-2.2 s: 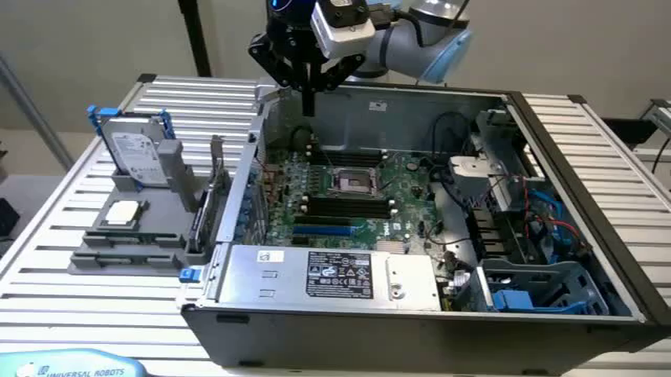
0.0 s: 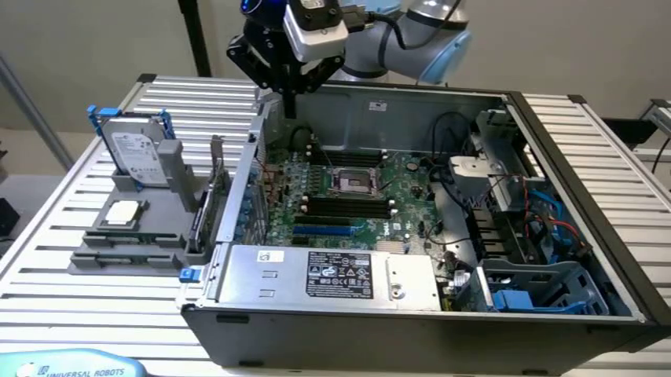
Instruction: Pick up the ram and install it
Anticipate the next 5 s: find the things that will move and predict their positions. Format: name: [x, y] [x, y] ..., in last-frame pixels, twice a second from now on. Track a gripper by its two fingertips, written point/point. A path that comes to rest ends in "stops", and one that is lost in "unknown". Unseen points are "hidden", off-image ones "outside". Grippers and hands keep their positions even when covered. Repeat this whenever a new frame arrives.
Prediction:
gripper: [290, 113]/[290, 113] [272, 116]/[271, 116] [253, 118]/[252, 118] [234, 120]/[234, 120] [215, 122]/[215, 122] [197, 125]/[196, 125] [178, 128]/[177, 128] [159, 130]/[158, 130] [140, 133]/[139, 133] [121, 137]/[121, 137] [103, 142]/[103, 142]

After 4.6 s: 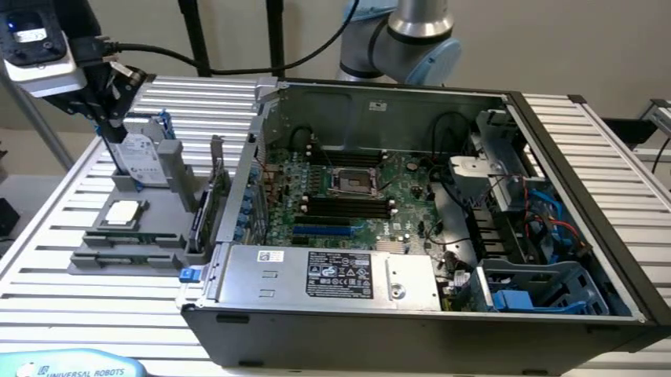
gripper: [118, 138]/[117, 138] [100, 143]/[99, 143] [90, 149]/[90, 149] [87, 155]/[86, 155] stops

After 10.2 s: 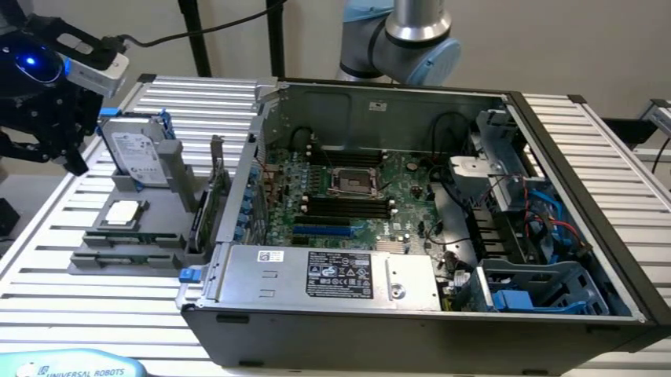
gripper: [78, 169]/[78, 170] [78, 172]/[78, 172] [79, 175]/[79, 175] [80, 178]/[80, 178] [82, 182]/[82, 183] [85, 186]/[84, 187] [88, 188]/[88, 188] [91, 190]/[91, 190] [92, 196]/[92, 196] [92, 201]/[92, 201] [97, 205]/[97, 205]

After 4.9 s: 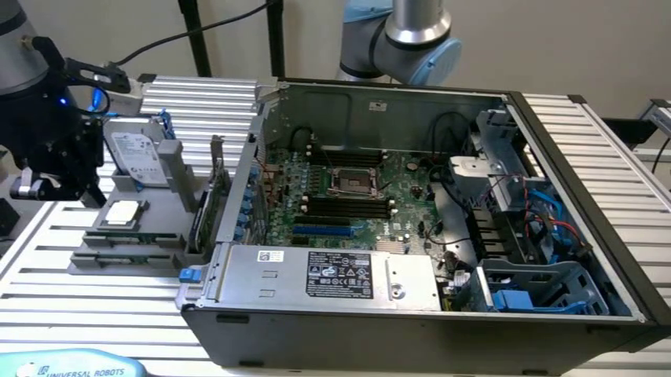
gripper: [96, 204]/[96, 204] [98, 207]/[96, 209] [103, 205]/[94, 219] [105, 209]/[96, 225] [108, 214]/[99, 231] [109, 221]/[101, 237] [112, 226]/[103, 243] [114, 231]/[106, 247] [117, 235]/[109, 252] [120, 239]/[112, 256] [123, 243]/[115, 260]

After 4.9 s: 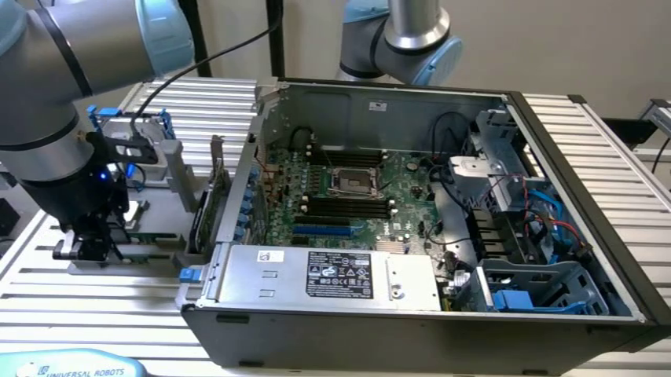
gripper: [122, 243]/[115, 259] [125, 246]/[118, 263] [128, 249]/[121, 265] [130, 248]/[123, 265] stops

